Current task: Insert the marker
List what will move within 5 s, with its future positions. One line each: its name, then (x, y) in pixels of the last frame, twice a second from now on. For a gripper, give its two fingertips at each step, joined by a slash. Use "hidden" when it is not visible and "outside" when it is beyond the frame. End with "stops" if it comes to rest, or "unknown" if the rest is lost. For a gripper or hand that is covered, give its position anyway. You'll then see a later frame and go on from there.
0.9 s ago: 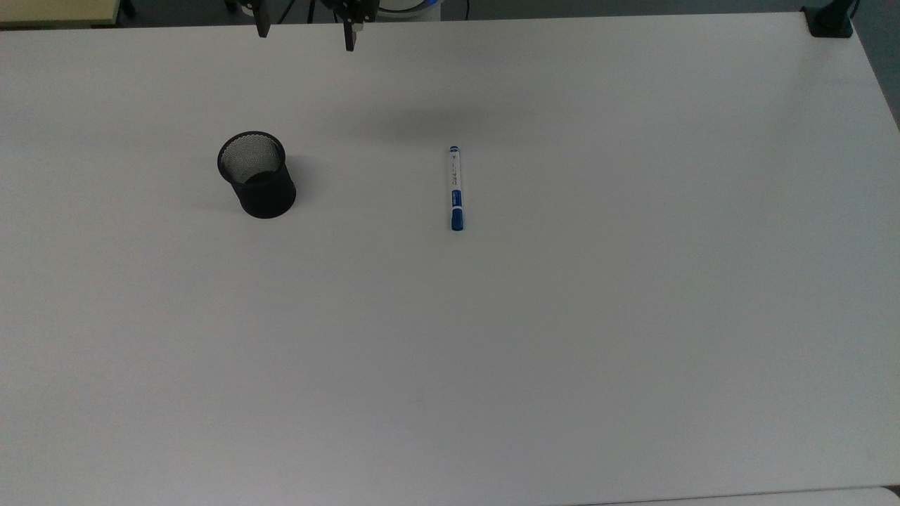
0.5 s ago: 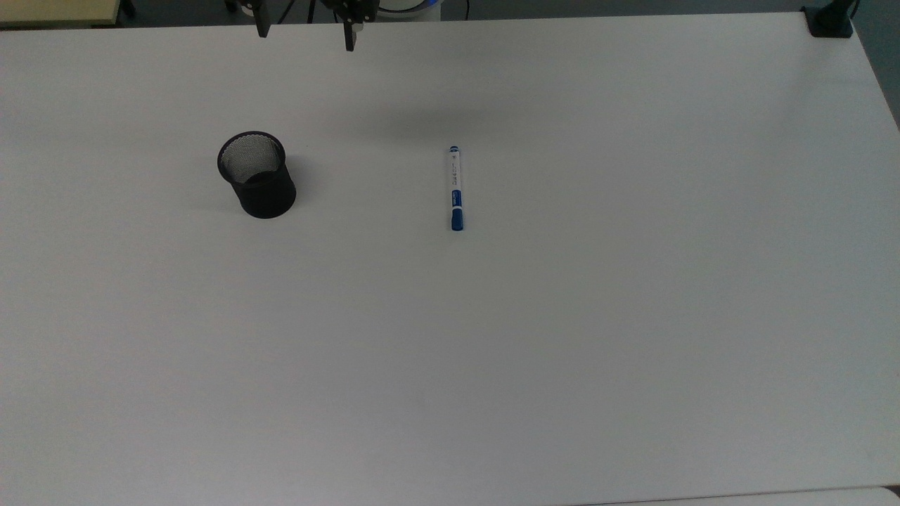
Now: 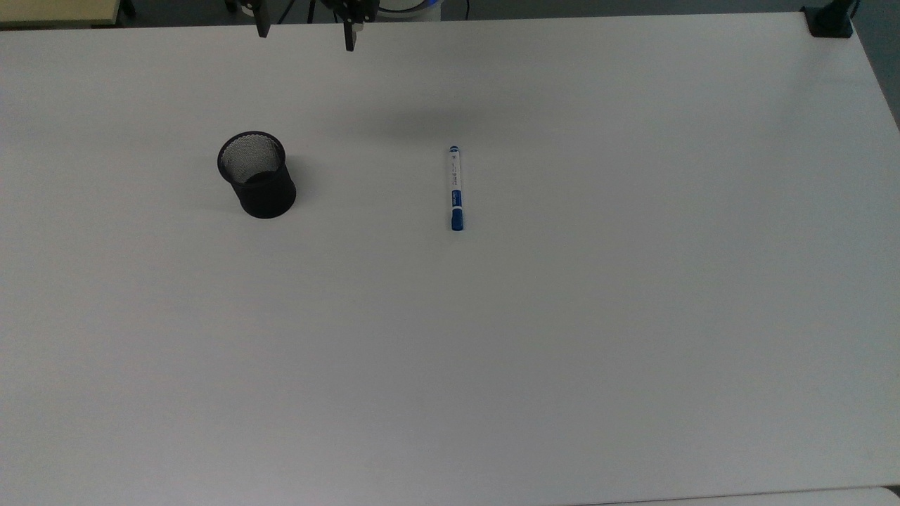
blue and white marker: (456, 188) (456, 188) (456, 188) (456, 188) (456, 188) (453, 188) (444, 186) (345, 136) (254, 148) (240, 166) (249, 176)
black robot gripper: (263, 35)/(350, 49) (275, 57)/(361, 56) (347, 131)/(422, 131) (400, 192)/(464, 193) (417, 211)/(467, 215) (433, 213)/(472, 217) (434, 215)/(452, 218) (335, 158)/(350, 161) (238, 168)/(256, 169) (224, 187)/(241, 189) (217, 194)/(247, 196)

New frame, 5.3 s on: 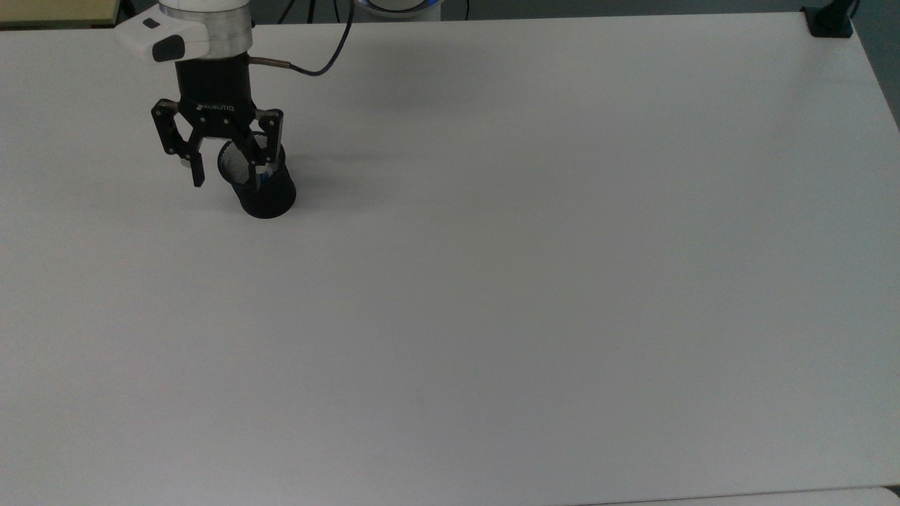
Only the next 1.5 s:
black robot gripper: (198, 186)/(255, 188) (183, 108)/(259, 113) (187, 32)/(272, 39) (208, 20)/(292, 29)

